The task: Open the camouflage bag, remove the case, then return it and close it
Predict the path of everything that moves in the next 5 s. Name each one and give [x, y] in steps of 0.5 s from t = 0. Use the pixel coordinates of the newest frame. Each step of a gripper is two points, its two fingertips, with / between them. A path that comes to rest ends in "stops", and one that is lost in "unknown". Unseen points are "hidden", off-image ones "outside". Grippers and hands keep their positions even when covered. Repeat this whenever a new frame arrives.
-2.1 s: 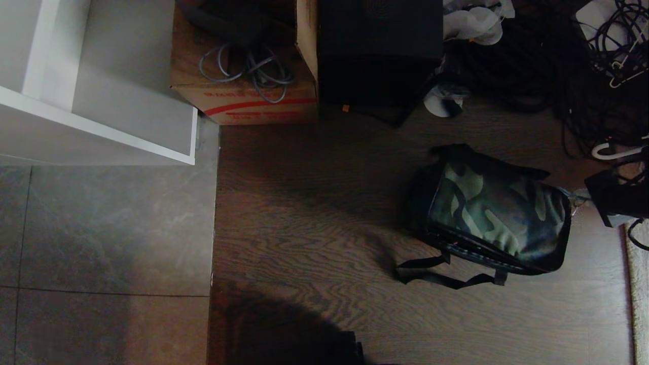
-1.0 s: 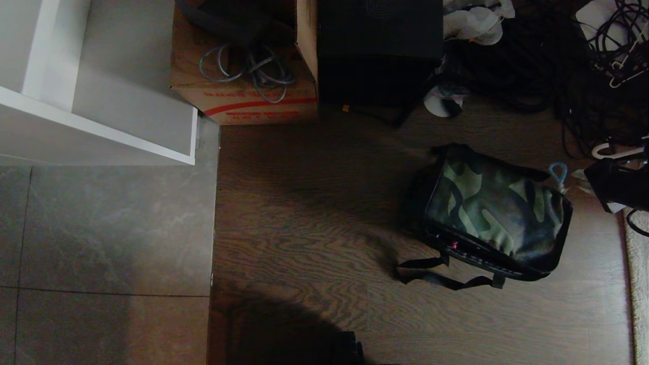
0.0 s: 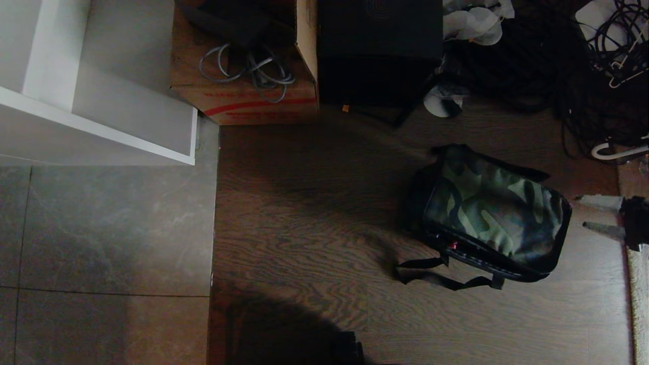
robot's right gripper: [575, 202]/[586, 225] [561, 255]/[576, 270] [560, 257]/[569, 274] [552, 255]/[560, 271] [543, 255]/[550, 269] [542, 252]/[551, 269] [540, 244]/[551, 267] [544, 235]/[554, 258] [545, 228]/[554, 255] [546, 228]/[556, 255] [550, 231]/[560, 258]

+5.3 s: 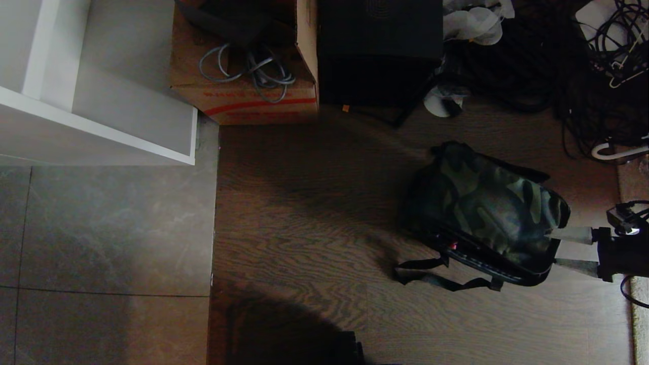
camouflage bag: [488, 215] [487, 215] [487, 213] [486, 211] [486, 209] [486, 208] [487, 208] [488, 207] [490, 207] [491, 207] [492, 200]
robot's right gripper: [546, 235]/[556, 263] [537, 239]/[547, 266] [529, 241]/[547, 266] [526, 226]/[542, 257] [522, 213]/[535, 246] [528, 213]/[535, 232] [535, 218]/[536, 220] [551, 197]/[551, 198] [562, 171]/[562, 173] [567, 151]/[567, 166] [581, 117]/[576, 151]

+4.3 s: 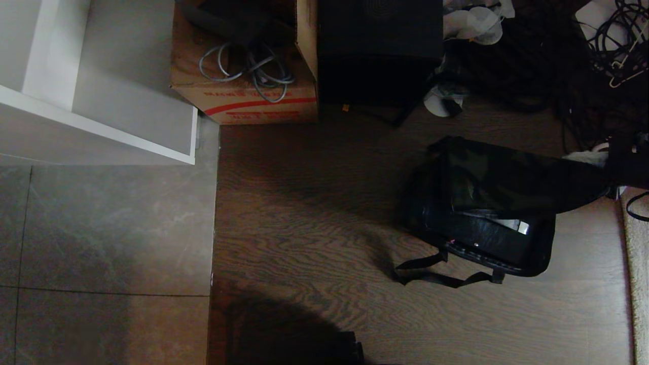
camouflage bag: [491, 207] [491, 206] [495, 187] [484, 205] stops
robot's right gripper: [566, 158]/[566, 163] [574, 130]/[571, 159] [593, 99]/[586, 138] [593, 97]/[586, 139] [585, 135]/[583, 149] [583, 207]/[583, 207] [593, 305]/[594, 305] outside outside outside outside

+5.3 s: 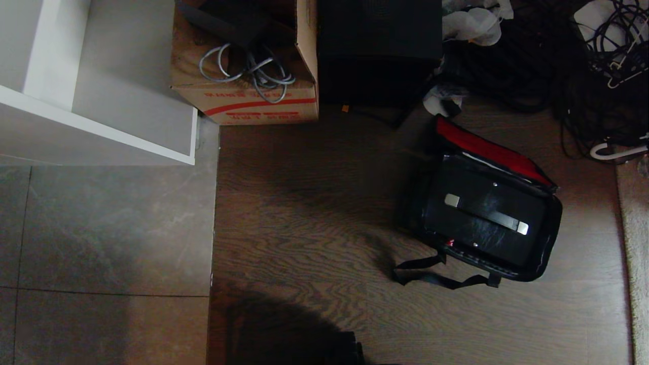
camouflage bag: [484, 205] [484, 205] [484, 205] [483, 205] [475, 215] [467, 224] [459, 236] [452, 249] [447, 260] [444, 265] [444, 265]

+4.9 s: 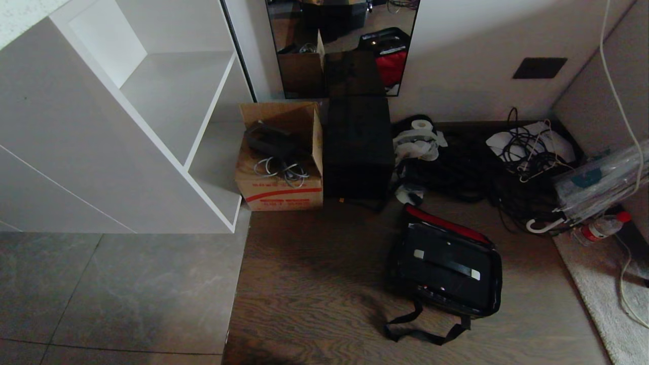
robot's right gripper: outside outside outside outside outside outside outside outside outside [648, 302]/outside [516, 201]/[517, 201]

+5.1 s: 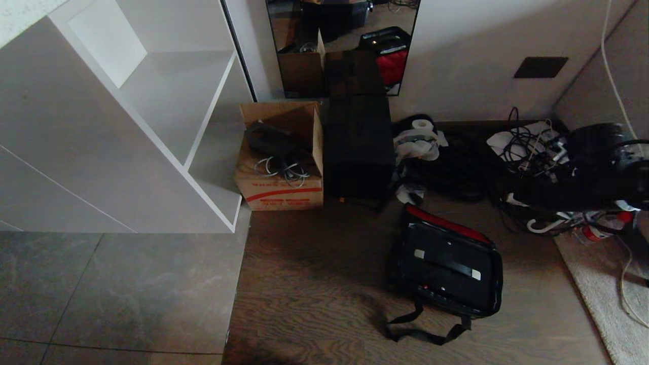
camouflage bag: [444, 265] [444, 265] [444, 265] [444, 265] [444, 265] [444, 265] [444, 265] [444, 265] [445, 263] [449, 255] [453, 246]
robot's right gripper: [508, 202]/[509, 202] [509, 226]/[510, 226] [518, 254]/[519, 254] [512, 270]/[512, 270] [505, 275]/[506, 275] [504, 271]/[505, 271] [502, 257]/[503, 257] [505, 256]/[506, 256] [507, 262]/[508, 262] stops

